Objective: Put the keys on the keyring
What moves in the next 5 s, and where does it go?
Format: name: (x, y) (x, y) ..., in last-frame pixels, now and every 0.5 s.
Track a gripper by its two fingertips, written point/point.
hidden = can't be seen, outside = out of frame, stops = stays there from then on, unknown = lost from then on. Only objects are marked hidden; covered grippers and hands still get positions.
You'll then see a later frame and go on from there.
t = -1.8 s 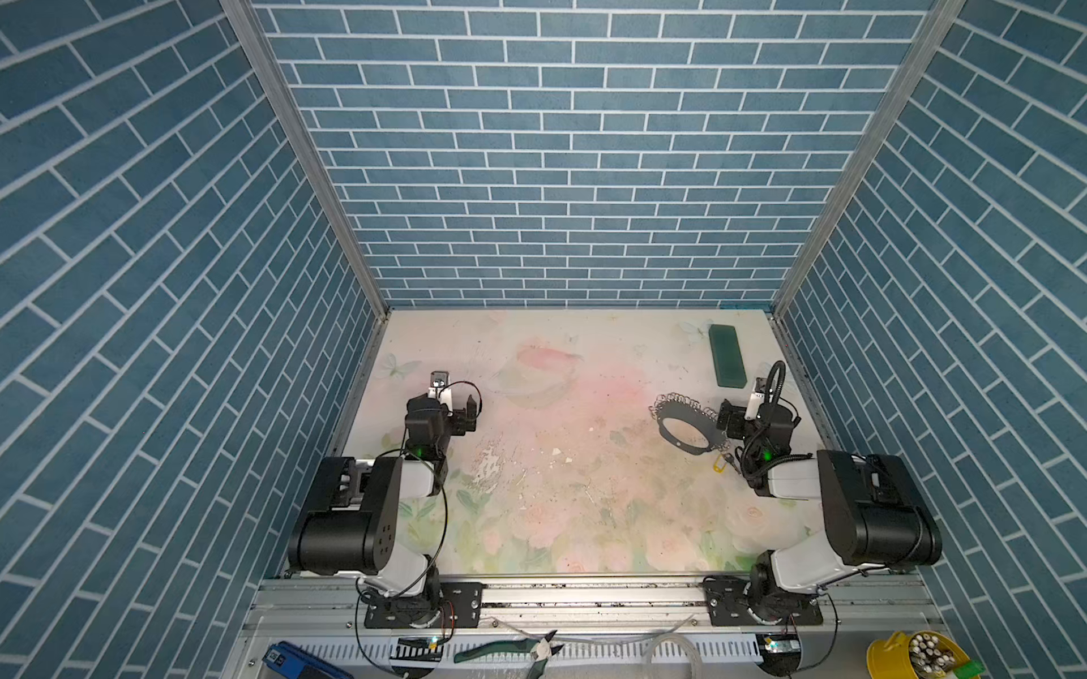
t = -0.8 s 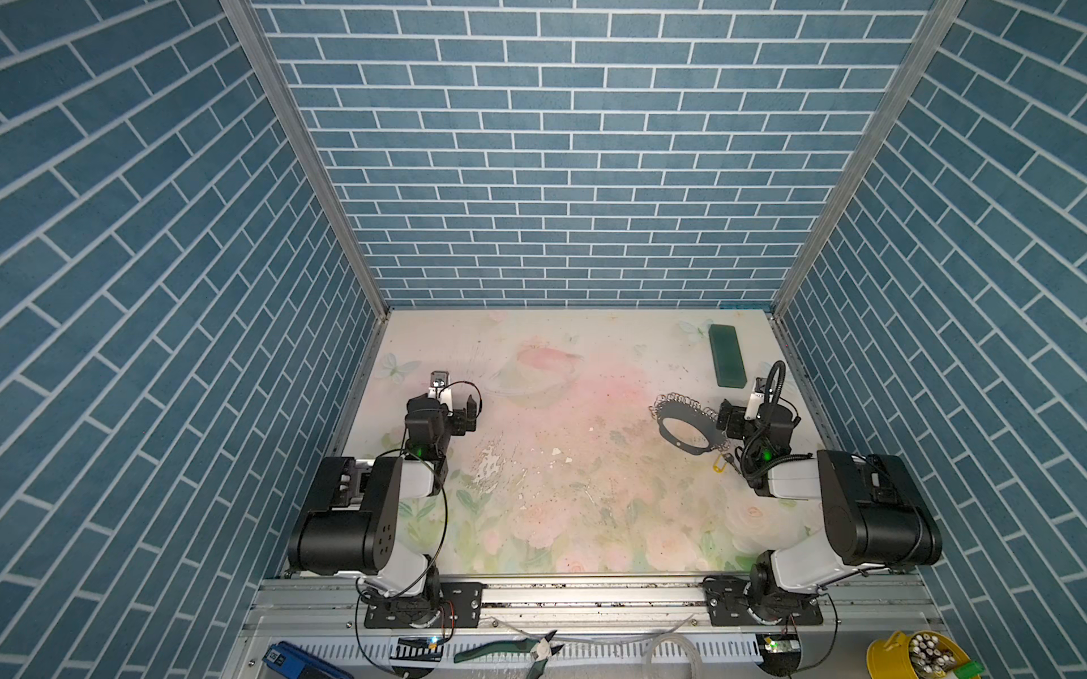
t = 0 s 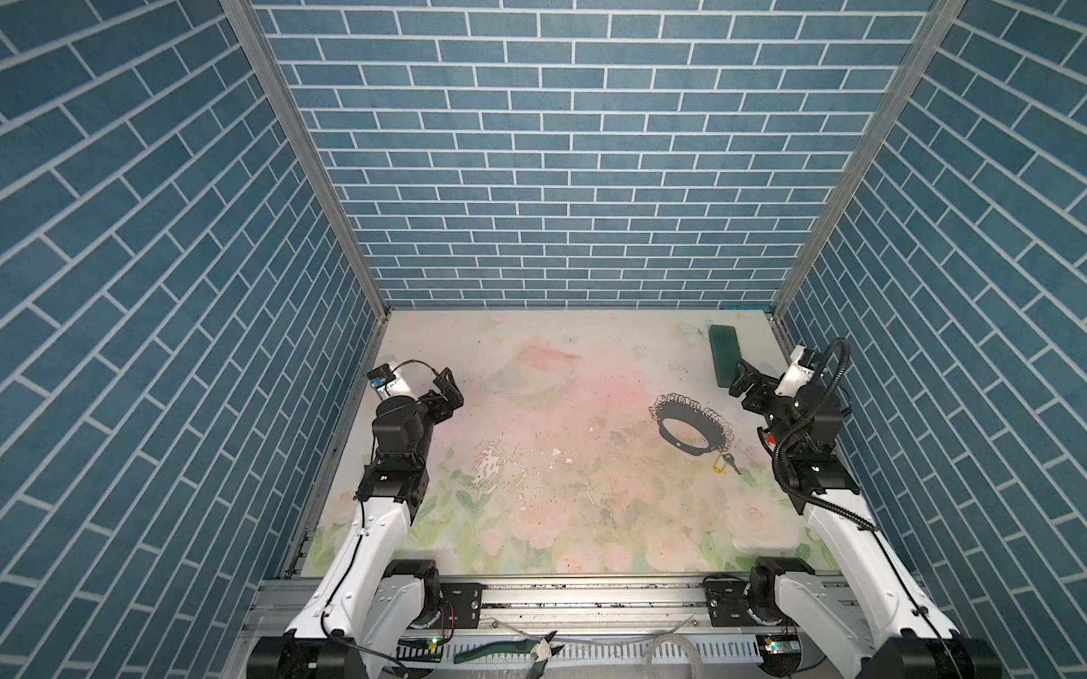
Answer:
metal plate with keyrings: (688, 424) (688, 424) (688, 424) (674, 433) (618, 440) (615, 438) (594, 433) (581, 429) stops
key with yellow tag: (722, 462) (722, 462) (722, 462) (717, 463) (662, 467) (662, 467) (634, 469) (613, 469) stops
robot's left gripper: (410, 390)/(448, 371) (476, 418)/(511, 407) (494, 423)/(530, 422) (482, 418)/(520, 416) (453, 419)/(495, 413) (459, 428)/(499, 421) (462, 429)/(502, 423) (464, 429)/(504, 424) (468, 430)/(508, 425) stops
robot's right gripper: (741, 361)/(781, 376) (681, 413)/(715, 426) (652, 425)/(687, 435) (609, 426)/(644, 430) (559, 443)/(595, 440) (633, 435)/(671, 439) (606, 449)/(639, 453) (577, 451)/(608, 451) (667, 416)/(702, 425) (737, 418)/(767, 440) (744, 413)/(772, 435)

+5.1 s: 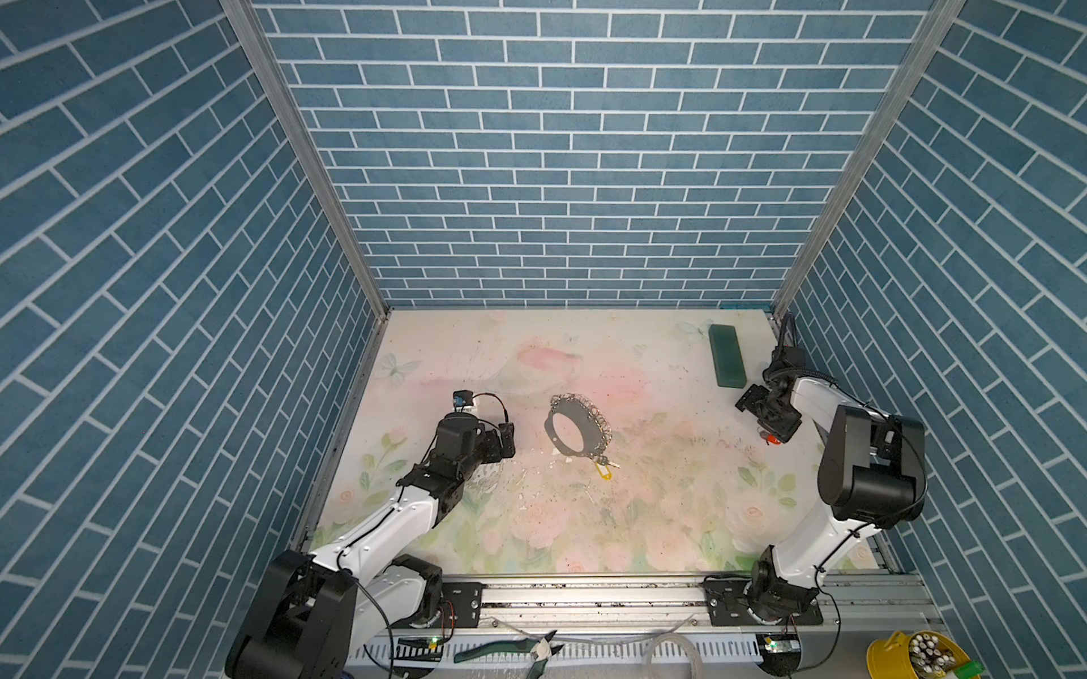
key with red tag: (769, 438) (769, 438) (763, 436) hidden hidden hidden (768, 433) (751, 440) (684, 448) (663, 458) (659, 460)
robot's left gripper: (473, 431)/(512, 426) (473, 431)/(512, 426) (473, 430)/(511, 426) (473, 429)/(512, 425) (473, 428)/(512, 424) (473, 428)/(512, 424) (473, 428)/(512, 424) (471, 428)/(510, 424) (473, 425)/(512, 421) (494, 427)/(528, 426) (525, 439)/(552, 437)
robot's right gripper: (745, 410)/(773, 432) (739, 409)/(766, 430) (697, 413)/(726, 429) (726, 414)/(756, 433) (724, 423)/(754, 440) (726, 423)/(756, 440) (725, 417)/(754, 432) (712, 418)/(740, 432) (642, 437)/(672, 443) (623, 438)/(641, 440) (604, 453)/(613, 453)

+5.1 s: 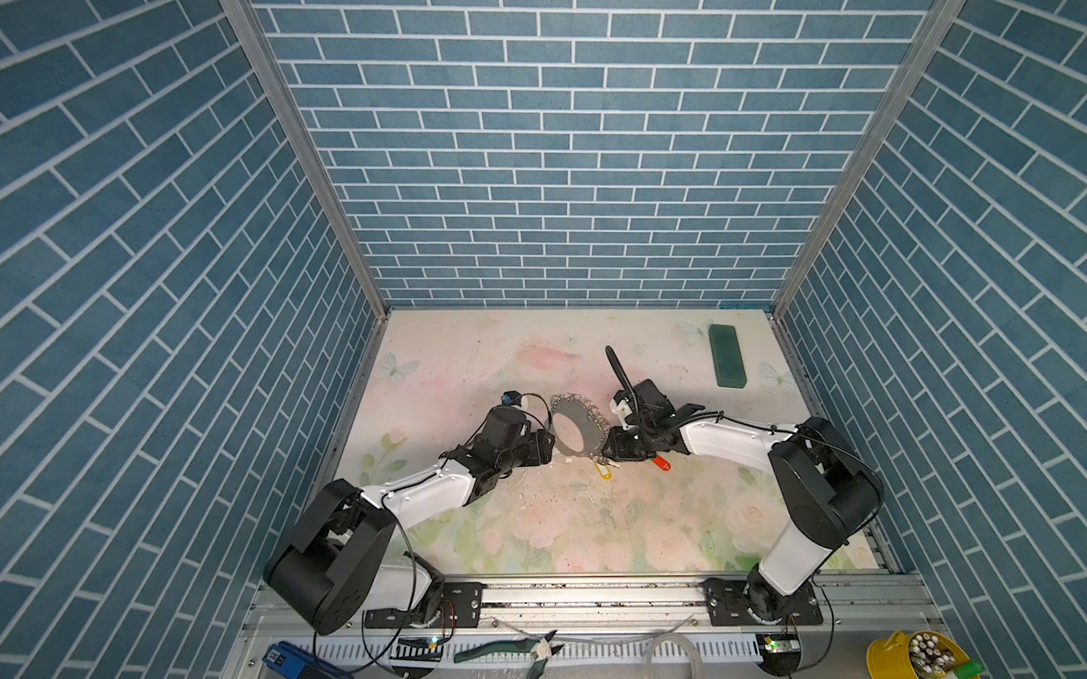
metal plate with keyrings: (577, 428) (577, 428) (572, 426) (572, 427) (571, 428) (571, 428) (574, 419) (581, 424) (589, 438) (597, 454) (600, 466)
key with yellow tag: (606, 469) (606, 469) (601, 472) (600, 473) (600, 474) (600, 474) (588, 457) (600, 452) stops
robot's left gripper: (527, 441)/(553, 439) (540, 440)/(563, 438) (546, 441)/(567, 439) (545, 440)/(567, 439) (542, 438)/(565, 437) (539, 438)/(563, 437) (535, 416)/(560, 421) (545, 416)/(564, 425) (561, 412)/(577, 425) (590, 423)/(598, 437) (589, 426)/(596, 440)
robot's right gripper: (602, 453)/(611, 453) (597, 453)/(606, 453) (591, 453)/(598, 452) (589, 457)/(599, 454) (591, 459)/(596, 458) (592, 458)/(592, 458) (599, 435)/(599, 435) (607, 432)/(607, 432) (611, 432)/(611, 432) (614, 426)/(614, 426) (607, 437)/(607, 437)

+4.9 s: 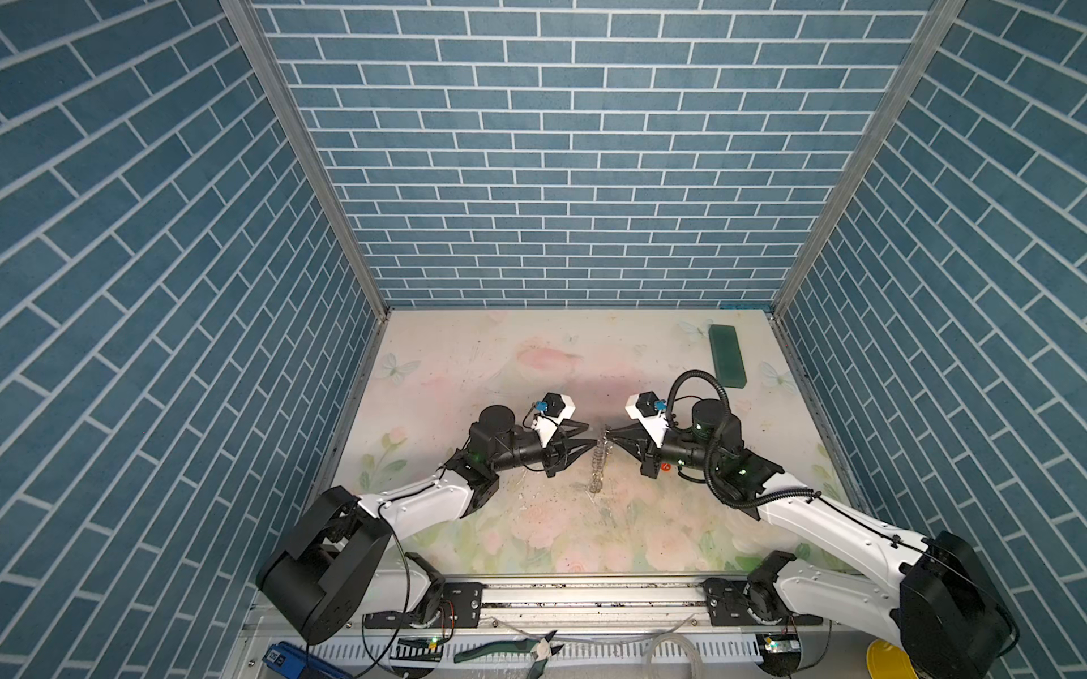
metal plate with keyrings: (600, 463) (601, 475) (599, 479) (597, 479) (592, 482) (588, 479) (589, 485) stops
key with yellow tag: (603, 455) (606, 465) (603, 470) (603, 470) (604, 473) (599, 473) (595, 473) (592, 478) stops
robot's left gripper: (588, 427)/(596, 442) (594, 436)/(598, 447) (597, 443)/(599, 451) (600, 448)/(601, 453) (600, 452)/(600, 452) (590, 451)/(590, 451) (588, 461)/(588, 461) stops
robot's right gripper: (607, 434)/(607, 434) (605, 441)/(605, 441) (603, 447)/(603, 447) (602, 449)/(602, 449) (602, 450)/(602, 449) (607, 457)/(609, 447) (604, 459)/(604, 452) (598, 469)/(598, 463) (593, 467)/(593, 466) (594, 465)/(594, 464) (594, 458)/(594, 458)

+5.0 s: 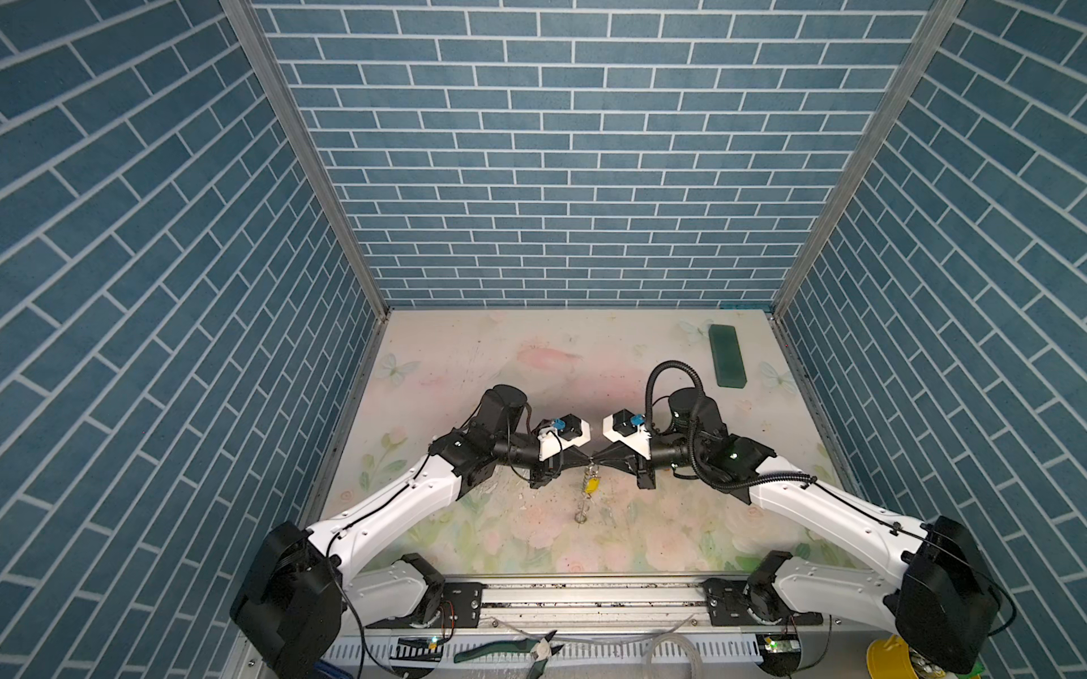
metal plate with keyrings: (586, 492) (588, 475) (583, 480) (583, 477) (584, 470) (587, 476) stops

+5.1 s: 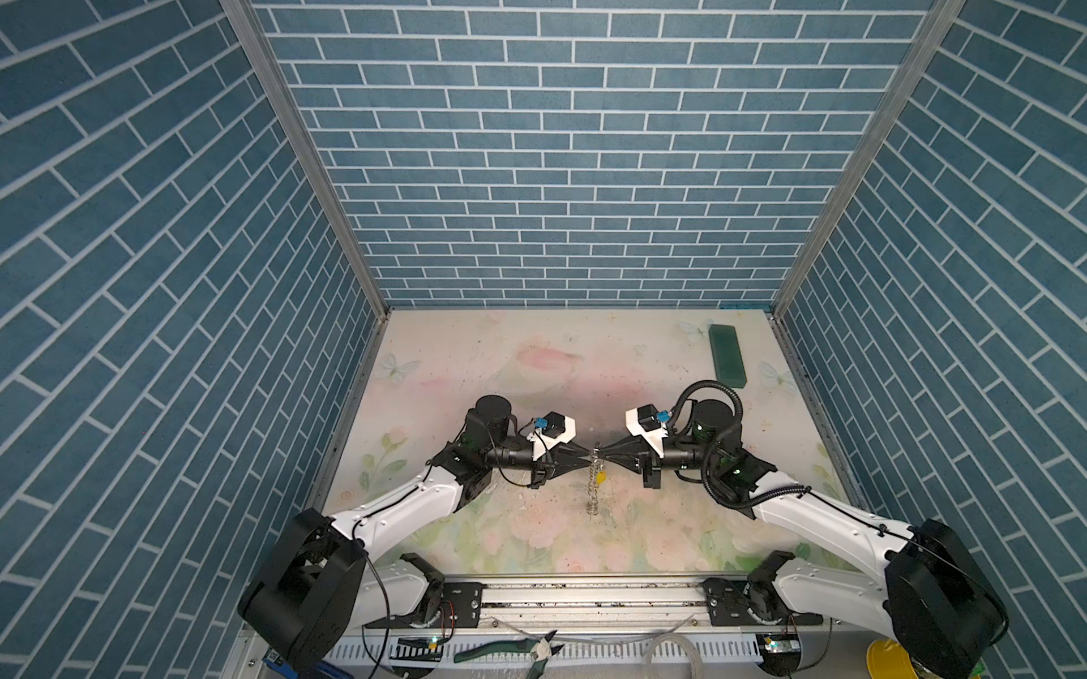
robot's right gripper: (599, 453)/(599, 453) (598, 456)/(598, 456) (597, 455)/(597, 455) (595, 455)/(595, 455) (598, 458)/(598, 450) (642, 422)/(652, 419) (648, 449)/(660, 447) (646, 456)/(660, 452) (650, 452)/(659, 448) (645, 446)/(656, 442) (640, 446)/(652, 444)

